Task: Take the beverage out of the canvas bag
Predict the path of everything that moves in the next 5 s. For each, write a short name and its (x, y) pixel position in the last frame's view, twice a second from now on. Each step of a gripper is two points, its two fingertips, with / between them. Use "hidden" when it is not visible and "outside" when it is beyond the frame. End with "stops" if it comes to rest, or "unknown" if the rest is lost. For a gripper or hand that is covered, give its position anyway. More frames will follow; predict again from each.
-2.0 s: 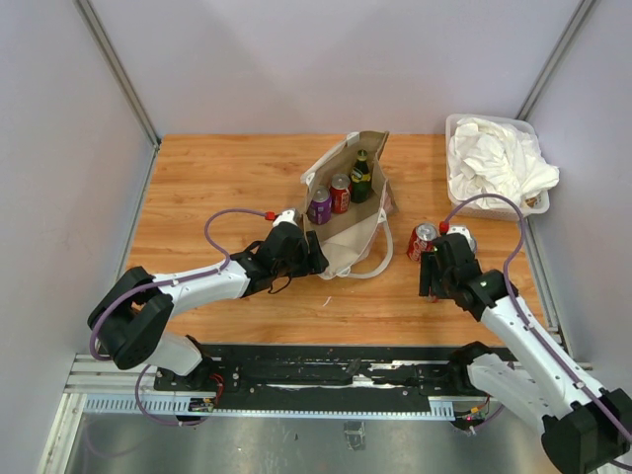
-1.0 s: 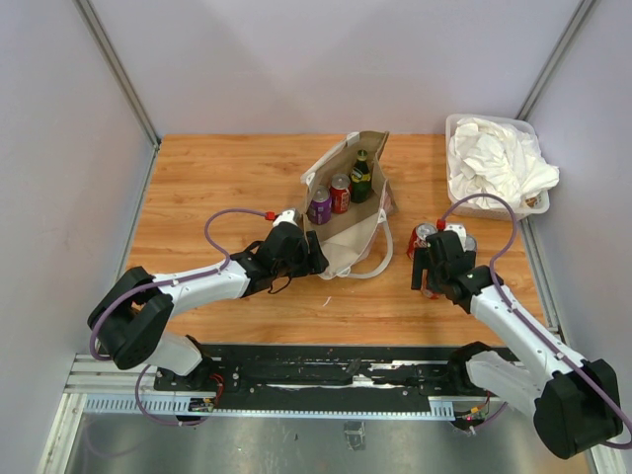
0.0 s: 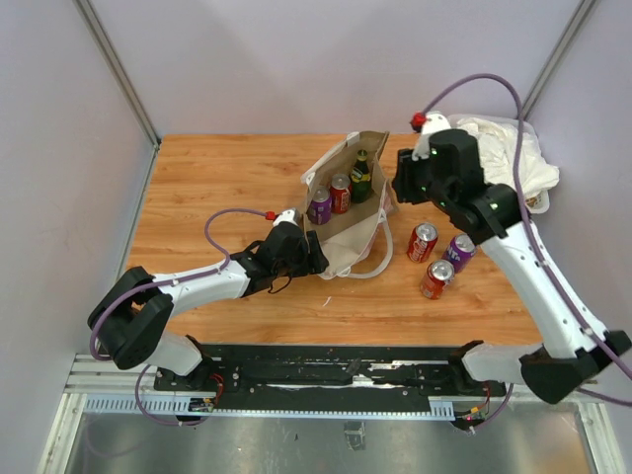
green glass bottle: (360, 180) (360, 180) (360, 180) (360, 180) (360, 180) (360, 180) (361, 179) (362, 177) (364, 160) (397, 203) (424, 255)
robot's right gripper: (393, 183)/(406, 181) (347, 179)/(351, 177) (340, 171)/(361, 164) (347, 166)/(369, 160) (349, 158)/(371, 153) (351, 158)/(367, 155) (357, 156)/(366, 154) (356, 156)/(364, 152) (361, 125)/(371, 121) (397, 169)/(408, 164) (426, 226)/(437, 223)

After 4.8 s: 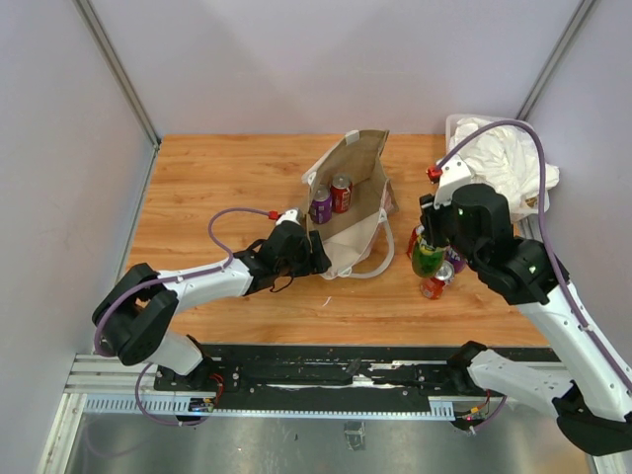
green glass bottle: (429, 252) (417, 260) (409, 263) stops
robot's right gripper: (423, 216)/(435, 212) (416, 231)/(427, 227) (403, 240)/(413, 237) (405, 235)/(415, 233) (405, 238)/(441, 234) (393, 172)/(422, 166) (336, 188)/(358, 177) (328, 179)/(352, 170) (326, 182)/(350, 176) (332, 176)/(355, 171) (331, 180)/(355, 176)

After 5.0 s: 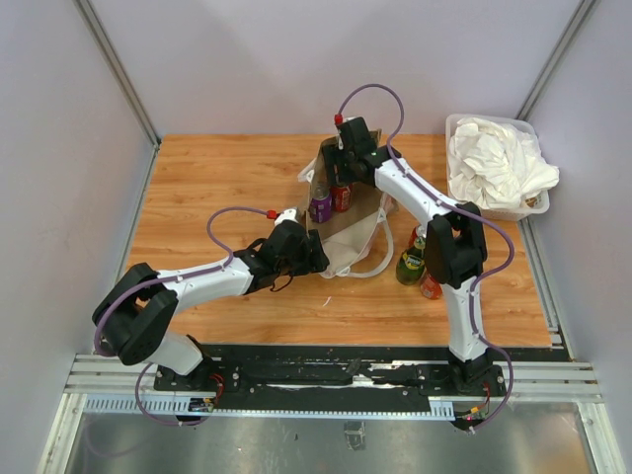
red soda can: (341, 194) (342, 194) (343, 193) (343, 193) (354, 197) (365, 210) (382, 235) (393, 277) (389, 284) stops
purple soda can: (320, 205) (321, 205) (321, 205) (321, 205) (322, 203) (324, 201) (326, 197) (329, 192) stops
robot's left gripper: (302, 265)/(328, 261) (303, 264)/(328, 260) (304, 263)/(329, 260) (304, 263)/(329, 260) (304, 264)/(329, 261) (305, 261)/(330, 258) (302, 256)/(327, 252) (296, 250)/(321, 245) stops
robot's right gripper: (331, 180)/(355, 176) (329, 183)/(351, 179) (329, 187)/(351, 183) (331, 187)/(351, 183) (341, 190)/(361, 183) (344, 175)/(367, 165) (374, 232)/(399, 219) (382, 275)/(405, 264) (376, 279)/(398, 271) (372, 278)/(398, 270) (363, 249)/(393, 239)

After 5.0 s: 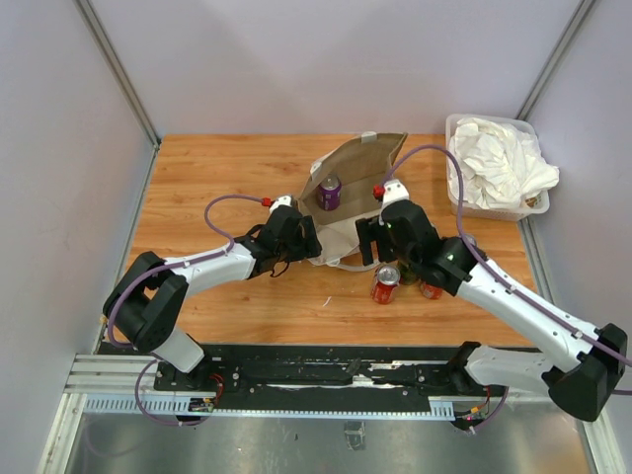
tan canvas bag: (352, 198) (350, 197) (348, 194) (346, 192) (345, 190) (346, 191) (346, 192) (345, 193) (337, 196) (308, 194) (299, 184)
purple soda can: (329, 192) (329, 192) (329, 192) (330, 192) (330, 192) (330, 191) (333, 188) (354, 175) (375, 179) (382, 209) (379, 206)
robot's left gripper: (295, 252)/(320, 247) (296, 251)/(321, 246) (298, 250)/(323, 243) (299, 249)/(323, 242) (300, 247)/(324, 240) (301, 248)/(325, 242) (301, 250)/(325, 243) (307, 245)/(328, 237) (309, 229)/(310, 229) (275, 212)/(276, 210) (273, 218)/(278, 206)
robot's right gripper: (361, 246)/(391, 235) (331, 201)/(358, 188) (313, 196)/(339, 183) (313, 188)/(341, 177) (314, 186)/(341, 176) (318, 192)/(343, 184) (319, 192)/(338, 185) (326, 171)/(345, 161) (369, 179)/(393, 167) (374, 206)/(397, 194) (371, 200)/(395, 189)

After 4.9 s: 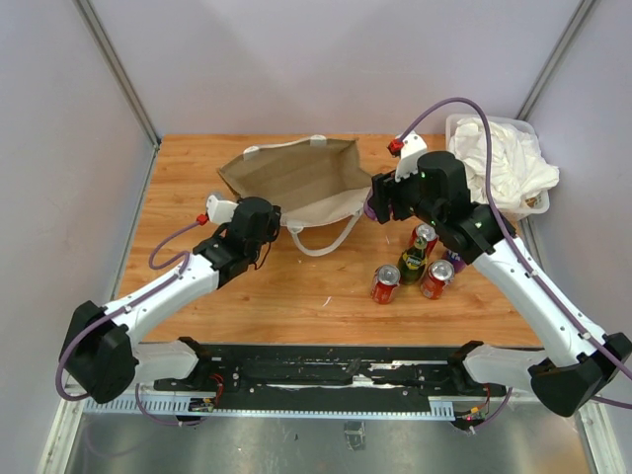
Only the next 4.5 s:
tan canvas bag: (300, 187) (291, 171) stops
purple soda can: (379, 204) (379, 217) (368, 225) (366, 237) (368, 242) stops
robot's left gripper: (273, 215)/(277, 206) (277, 232)/(286, 203) (267, 217)/(279, 189) (243, 223)/(263, 200) (229, 234)/(253, 212) (222, 234)/(247, 212) (217, 233)/(245, 214) (197, 233)/(229, 215) (173, 238)/(205, 217) (173, 244)/(205, 224)
robot's right gripper: (371, 200)/(395, 189) (370, 214)/(393, 204) (357, 221)/(378, 211) (355, 237)/(375, 228) (356, 238)/(376, 230) (357, 234)/(387, 223) (378, 192)/(414, 184) (492, 192)/(530, 208) (508, 222)/(547, 245) (502, 242)/(540, 266)

